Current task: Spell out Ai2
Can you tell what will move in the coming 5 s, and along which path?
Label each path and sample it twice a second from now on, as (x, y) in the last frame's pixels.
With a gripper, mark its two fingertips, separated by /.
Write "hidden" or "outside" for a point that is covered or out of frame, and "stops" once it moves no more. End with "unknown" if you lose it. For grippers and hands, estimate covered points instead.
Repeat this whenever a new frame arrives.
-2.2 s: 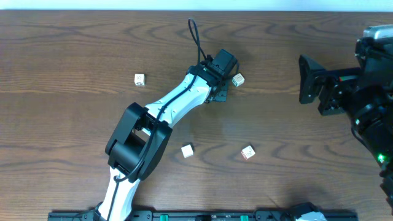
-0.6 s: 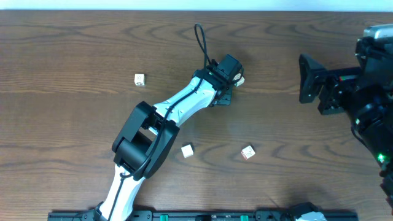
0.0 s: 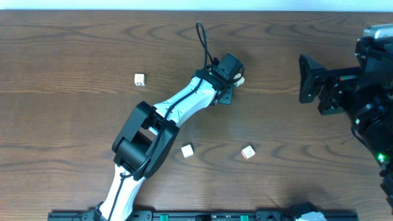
robot's left gripper: (216, 91)/(226, 93) (216, 89)/(226, 91) (215, 77)/(228, 81) (174, 55)/(190, 57) (139, 37)/(156, 37) (105, 31)/(106, 31) (156, 73)/(156, 73) (175, 89)/(176, 88) (174, 95)/(175, 95) (178, 97)/(179, 96) (181, 97)/(182, 97)
robot's right gripper: (301, 56)/(355, 50) (297, 54)/(350, 47) (299, 54)/(351, 48) (311, 56)/(361, 55) (293, 49)/(340, 44) (296, 60)/(318, 62) (252, 84)/(252, 84) (239, 93)/(239, 93) (230, 93)/(230, 93) stops

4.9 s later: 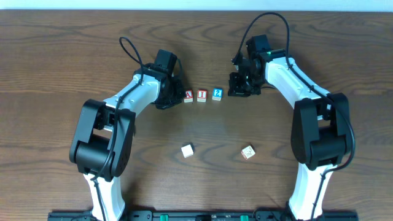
blue 2 block: (217, 94) (217, 94) (217, 95) (214, 95) (211, 95) stops
robot's left gripper: (181, 98)/(181, 98) (182, 95)/(182, 94) (183, 93)/(183, 93) (183, 92)/(183, 91) (185, 91)/(185, 91) (185, 93)/(185, 93) (185, 94)/(185, 94) (185, 94)/(185, 94) (185, 94)/(186, 93) (186, 94)/(187, 94) (175, 91)/(176, 91)
robot's right gripper: (230, 94)/(230, 94) (227, 96)/(227, 96) (223, 94)/(223, 94) (217, 94)/(217, 94) (217, 94)/(217, 94) (215, 96)/(215, 96) (215, 97)/(215, 97) (215, 97)/(215, 97) (215, 97)/(215, 97) (215, 97)/(215, 97) (221, 88)/(221, 88)

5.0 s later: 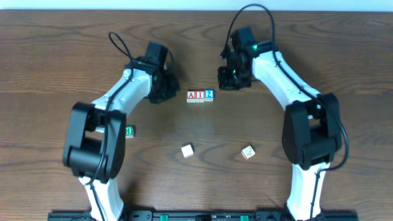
robot's left gripper: (175, 91)/(176, 91) (149, 47)/(152, 47) (92, 73)/(133, 70) (95, 102)/(134, 100) (60, 111)/(104, 106) (55, 142)/(94, 133) (75, 149)/(108, 140) (81, 148)/(112, 140) stops
robot's right gripper: (221, 88)/(221, 88) (243, 33)/(247, 32) (258, 66)/(298, 58) (258, 75)/(298, 67) (258, 75)/(298, 67) (258, 75)/(298, 67) (258, 75)/(298, 67) (258, 75)/(298, 67) (258, 75)/(298, 67) (258, 75)/(298, 67) (275, 75)/(319, 68)

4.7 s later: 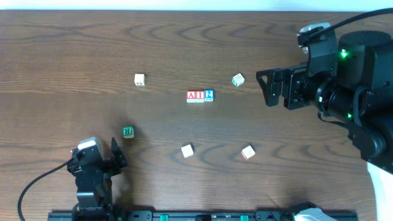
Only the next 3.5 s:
robot's right gripper: (258, 75)/(298, 67) (310, 91)/(360, 88) (306, 134)/(346, 140) (293, 144)/(325, 153) (282, 151)/(311, 160) stops

